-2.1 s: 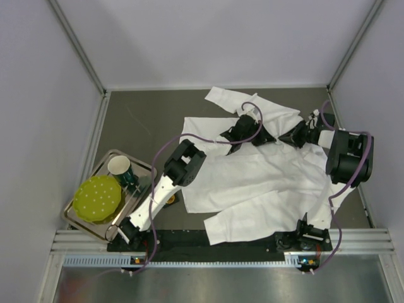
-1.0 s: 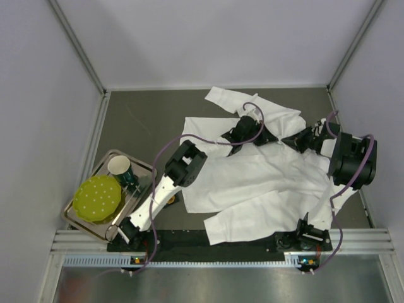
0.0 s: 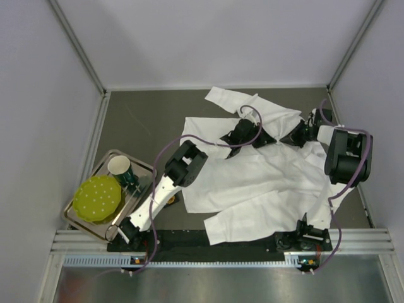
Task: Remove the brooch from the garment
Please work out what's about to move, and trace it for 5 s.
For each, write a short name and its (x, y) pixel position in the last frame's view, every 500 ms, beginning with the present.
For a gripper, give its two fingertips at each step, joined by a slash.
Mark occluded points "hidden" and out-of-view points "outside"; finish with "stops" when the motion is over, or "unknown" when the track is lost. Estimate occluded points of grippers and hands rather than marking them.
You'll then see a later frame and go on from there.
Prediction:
round brooch: (278, 141) (278, 142) (278, 142) (278, 142) (278, 142) (279, 145) (274, 145) (267, 130) (252, 132) (242, 142) (246, 152)
robot's left gripper: (276, 142)/(276, 141) (275, 141)/(275, 141) (276, 141)/(276, 141) (275, 141)/(275, 141) (276, 143)/(276, 143) (279, 144)/(279, 144) (272, 144)/(272, 144) (265, 127)/(265, 127) (252, 135)/(252, 135) (238, 142)/(238, 142) (243, 151)/(243, 151)
robot's right gripper: (280, 141)/(280, 141) (279, 139)/(279, 139) (279, 140)/(279, 140) (278, 139)/(280, 140) (276, 139)/(281, 142) (280, 137)/(287, 142) (291, 138)/(299, 145) (299, 136)/(307, 143) (307, 131)/(316, 138) (297, 125)/(305, 133) (314, 134)/(325, 141)

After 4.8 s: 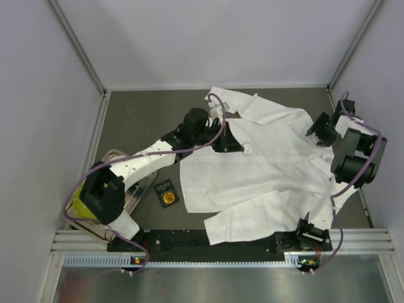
round brooch: (246, 148) (244, 153) (240, 148) (240, 143) (242, 144) (242, 144) (239, 141) (237, 140) stops
robot's left gripper: (243, 149)/(243, 149) (242, 154)/(242, 154) (233, 149)/(233, 149) (236, 144)/(236, 144) (238, 144)/(238, 144) (239, 146)/(239, 146) (234, 143)/(234, 143) stops
robot's right gripper: (307, 136)/(316, 143) (290, 123)/(303, 129) (258, 153)/(265, 154) (246, 152)/(248, 151) (243, 146)/(244, 145) (241, 145)/(242, 144) (240, 145)/(242, 143) (235, 143)/(237, 142) stops

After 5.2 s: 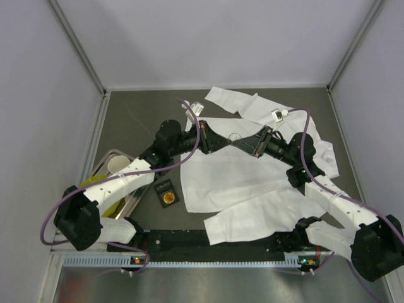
round brooch: (235, 140) (233, 141) (232, 142) (232, 142) (232, 142) (231, 143) (223, 147) (217, 147) (212, 146) (209, 146) (206, 145)
robot's left gripper: (231, 142)/(231, 142) (229, 143)/(229, 143) (229, 142)/(229, 142) (228, 143)/(228, 143) (228, 144)/(229, 144) (228, 143)/(228, 143) (219, 147)/(219, 147) (214, 148)/(214, 148) (209, 147)/(209, 147) (206, 147)/(206, 147) (204, 146)/(204, 146)
robot's right gripper: (233, 142)/(233, 142) (230, 144)/(230, 144) (229, 144)/(230, 144) (229, 144)/(229, 144) (230, 144)/(230, 144) (231, 146)/(233, 147) (232, 157)/(239, 154) (233, 159)/(240, 156) stops

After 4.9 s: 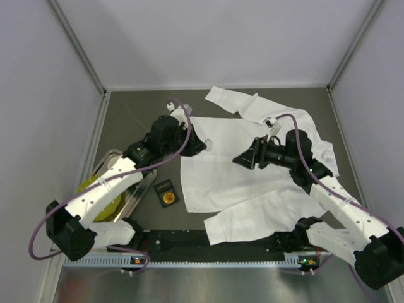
round brooch: (208, 145) (195, 145) hidden hidden (193, 162) hidden hidden hidden hidden (211, 171) (209, 176)
robot's left gripper: (205, 146)/(205, 146) (193, 145)/(194, 145) (180, 148)/(180, 148) (180, 149)/(180, 149) (184, 157)/(184, 157) (193, 168)/(193, 168) (193, 169)/(193, 169) (195, 169)/(195, 169) (195, 168)/(198, 166) (189, 162)/(200, 162) (204, 168)/(207, 173)
robot's right gripper: (234, 159)/(241, 157) (234, 159)/(242, 156) (234, 160)/(242, 157) (234, 160)/(242, 158) (231, 165)/(240, 162) (199, 178)/(207, 164) (196, 174)/(202, 163) (197, 171)/(199, 167) (201, 169)/(201, 169) (212, 171)/(212, 171) (210, 182)/(210, 182)

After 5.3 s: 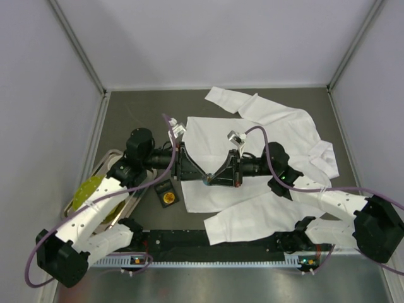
round brooch: (208, 179) (208, 176) (209, 174) (208, 175) (207, 175) (203, 183) (191, 197) (176, 197) (169, 196) stops
robot's left gripper: (205, 174)/(206, 177) (205, 176)/(206, 177) (205, 175)/(205, 175) (204, 175)/(204, 175) (201, 174)/(203, 176) (175, 168)/(190, 175) (145, 165)/(165, 165) (143, 164)/(164, 164) stops
robot's right gripper: (208, 181)/(208, 181) (207, 178)/(207, 178) (210, 175)/(210, 171) (211, 171)/(211, 170) (210, 172)/(210, 172) (213, 176)/(213, 176) (196, 194)/(196, 194) (176, 190)/(176, 190) (170, 193)/(170, 193) stops

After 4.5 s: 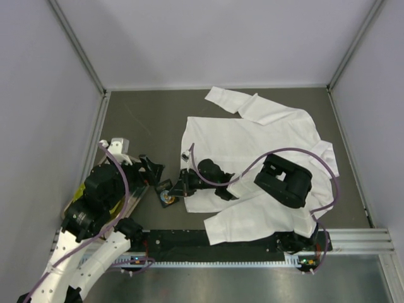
robot's left gripper: (142, 163)/(164, 164) (142, 163)/(163, 164) (142, 163)/(163, 165) (143, 164)/(164, 165) (143, 164)/(164, 165) (143, 164)/(164, 166) (144, 164)/(164, 166) (144, 164)/(165, 166) (143, 165)/(164, 166) (145, 162)/(165, 162) (144, 153)/(164, 152)
robot's right gripper: (168, 194)/(168, 194) (169, 196)/(169, 196) (170, 196)/(170, 196) (169, 195)/(169, 195) (169, 195)/(170, 195) (170, 195)/(171, 195) (170, 195)/(171, 195) (170, 194)/(172, 194) (174, 194)/(176, 193) (211, 183)/(220, 179) (259, 169)/(278, 165)

